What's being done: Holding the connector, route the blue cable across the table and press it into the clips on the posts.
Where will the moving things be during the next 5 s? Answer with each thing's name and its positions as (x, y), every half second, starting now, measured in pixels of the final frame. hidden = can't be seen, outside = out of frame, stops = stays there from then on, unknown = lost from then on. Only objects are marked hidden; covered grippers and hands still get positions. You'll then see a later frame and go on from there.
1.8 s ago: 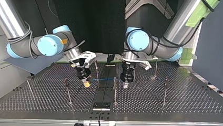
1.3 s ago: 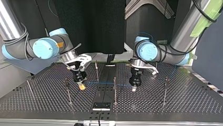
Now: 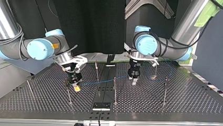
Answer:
blue cable: (136, 72) (132, 70) stops
robot's left gripper: (132, 81) (126, 72) (122, 72) (108, 73) (90, 70) (96, 74) (99, 79) (102, 84) (101, 91) (103, 87) (101, 85)
robot's right gripper: (79, 86) (76, 88) (75, 88) (74, 88) (74, 88) (74, 88) (74, 88) stops

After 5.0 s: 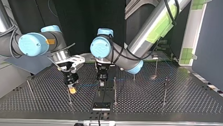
blue cable: (130, 70) (130, 70) (130, 69) (130, 68) (130, 66) (130, 65) (129, 65) (129, 65) (129, 66) (129, 67) (128, 68)
robot's left gripper: (101, 85) (103, 78) (104, 75) (104, 68) (106, 58) (105, 58) (103, 60) (103, 61) (102, 65) (104, 67) (105, 73)
robot's right gripper: (76, 88) (78, 83) (82, 73) (81, 68) (82, 61) (83, 58) (82, 58) (81, 58) (80, 60) (79, 62) (77, 66)

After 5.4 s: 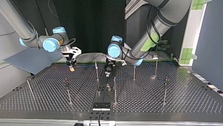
robot's left gripper: (107, 75) (109, 71) (106, 62) (95, 56) (84, 55) (86, 56) (83, 62) (87, 63) (86, 67) (86, 67) (86, 66)
robot's right gripper: (74, 68) (72, 67) (68, 69) stops

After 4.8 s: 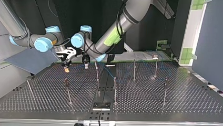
blue cable: (126, 68) (125, 68) (125, 69) (123, 69) (122, 70) (121, 70) (121, 71) stops
robot's left gripper: (86, 66) (86, 65) (84, 65) (83, 67) (81, 69) (77, 77) (77, 80) (73, 82) (75, 87) (76, 89) (76, 83)
robot's right gripper: (69, 68) (69, 69) (66, 73) (59, 76) (55, 76) (52, 78) (48, 81) (48, 82) (49, 81) (46, 82) (46, 82)

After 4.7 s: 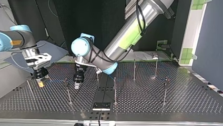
robot's left gripper: (76, 87) (77, 80) (79, 72) (73, 58) (70, 51) (76, 49) (84, 45) (89, 42) (93, 38) (98, 34) (103, 29)

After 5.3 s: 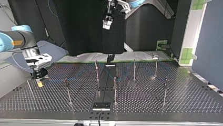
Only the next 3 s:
robot's left gripper: (106, 28) (118, 29) (120, 30) stops

